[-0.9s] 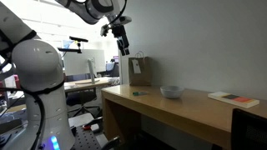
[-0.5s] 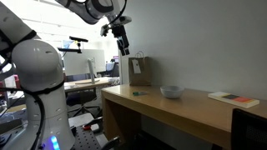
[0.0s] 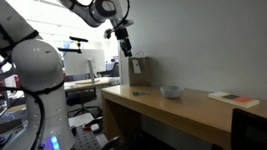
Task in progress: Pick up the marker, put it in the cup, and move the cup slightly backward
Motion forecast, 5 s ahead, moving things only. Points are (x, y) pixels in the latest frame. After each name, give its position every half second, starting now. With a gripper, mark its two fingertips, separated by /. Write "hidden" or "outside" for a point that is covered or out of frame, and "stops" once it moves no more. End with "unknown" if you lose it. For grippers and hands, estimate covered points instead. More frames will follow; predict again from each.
green-capped marker: (140, 93) (140, 93) (140, 93) (140, 93) (140, 93) (147, 87) (156, 83) (165, 83) (169, 84) hidden hidden
gripper: (131, 57)/(127, 57) (133, 75)/(131, 72) (136, 88)/(133, 85) (138, 93)/(135, 90) (139, 94)/(138, 93) (144, 90)/(143, 89) (155, 83)/(154, 82) (164, 85)/(163, 85) (170, 85)/(167, 84) (175, 84)/(168, 82) (175, 88)/(169, 86)

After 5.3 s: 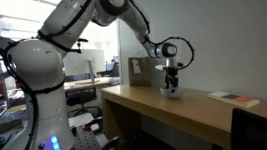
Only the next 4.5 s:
light gray bowl: (172, 92) (170, 92) (168, 92) (168, 91) (165, 92) (162, 93) (160, 95) stops
gripper: (173, 92)/(168, 89) (172, 96)/(169, 94) (172, 94)/(172, 94) (173, 93)/(173, 93) (169, 94)/(169, 94) (166, 98)/(166, 97) (166, 100)/(164, 98) (169, 95)/(164, 90) (160, 79)/(152, 77) (157, 74)/(148, 74)

